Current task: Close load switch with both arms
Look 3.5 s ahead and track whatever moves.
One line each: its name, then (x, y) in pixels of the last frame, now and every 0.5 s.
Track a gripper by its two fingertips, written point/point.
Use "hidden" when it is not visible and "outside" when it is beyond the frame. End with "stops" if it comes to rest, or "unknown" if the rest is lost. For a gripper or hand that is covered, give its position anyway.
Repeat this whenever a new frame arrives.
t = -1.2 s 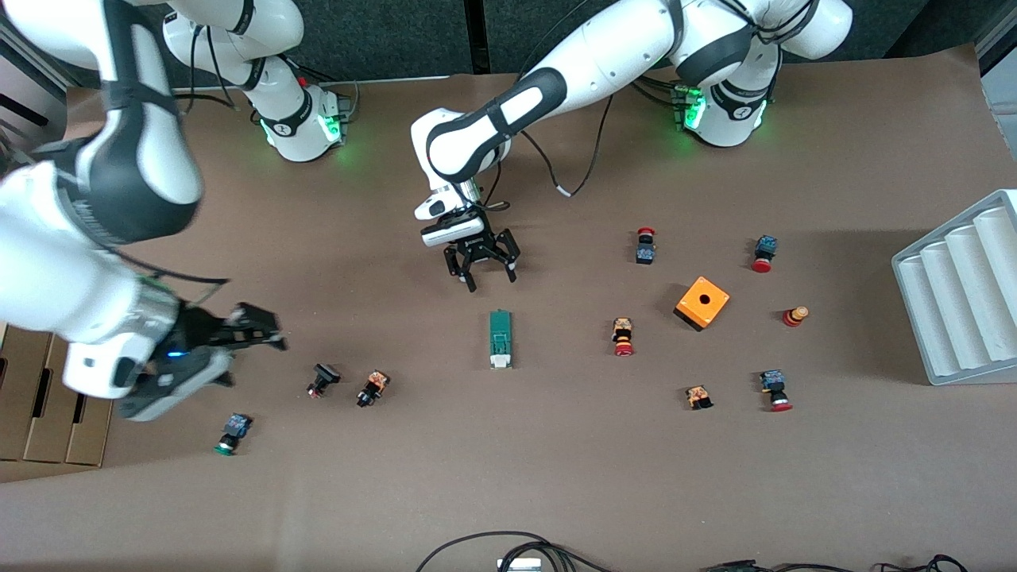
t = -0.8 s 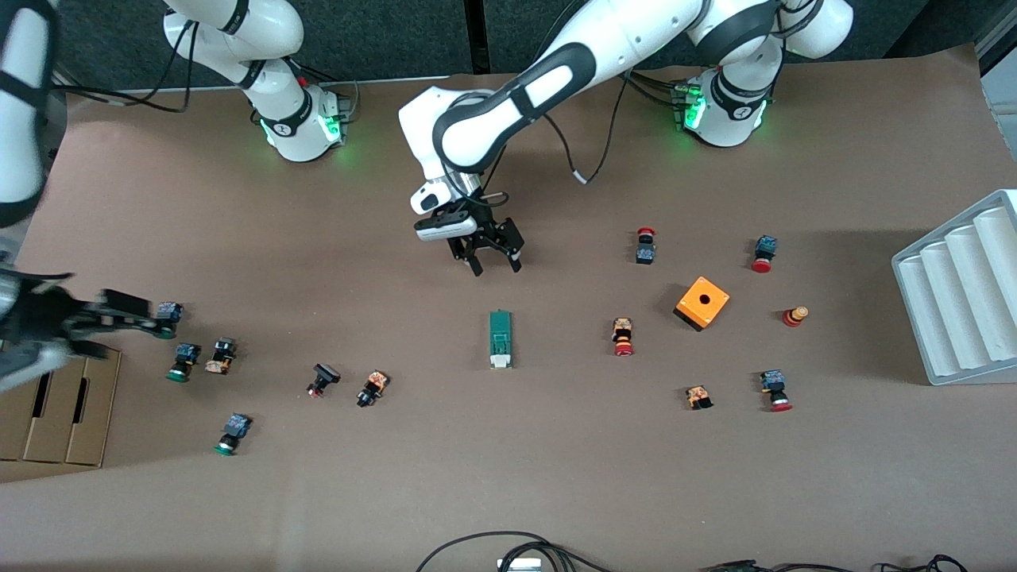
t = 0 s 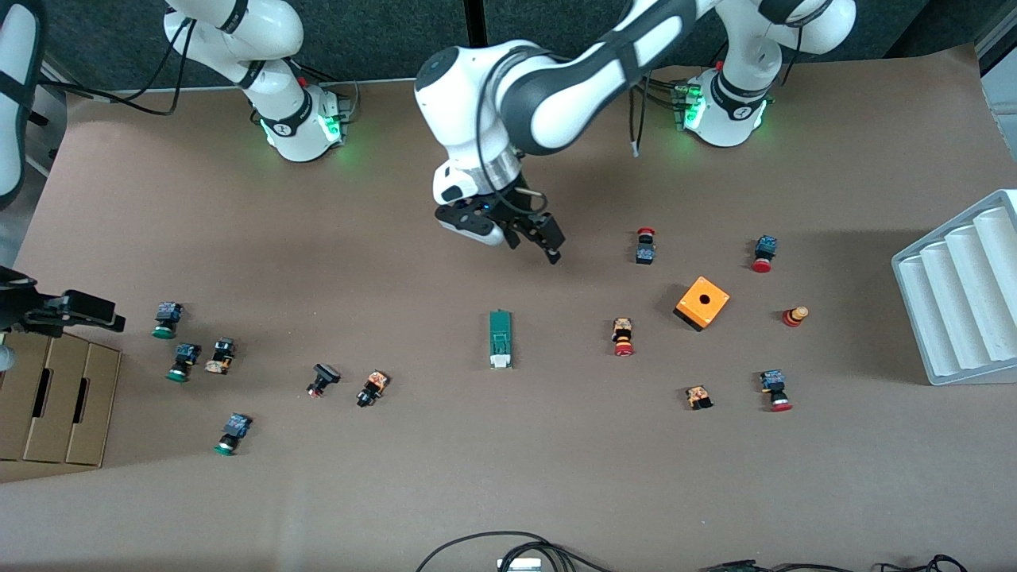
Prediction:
robot's left gripper: (517, 248)/(555, 261) (583, 245)/(634, 267) (678, 259)/(741, 278) (741, 252)/(810, 264) (830, 228)/(894, 240) (835, 227)/(899, 238) (840, 228)/(904, 236) (844, 228)/(909, 235)
robot's right gripper: (64, 331)/(121, 327) (47, 307)/(108, 307) (44, 281)/(103, 286) (62, 282)/(121, 286) (69, 284)/(126, 288) (79, 286)/(136, 290) (89, 288)/(146, 291) (90, 289)/(147, 291)

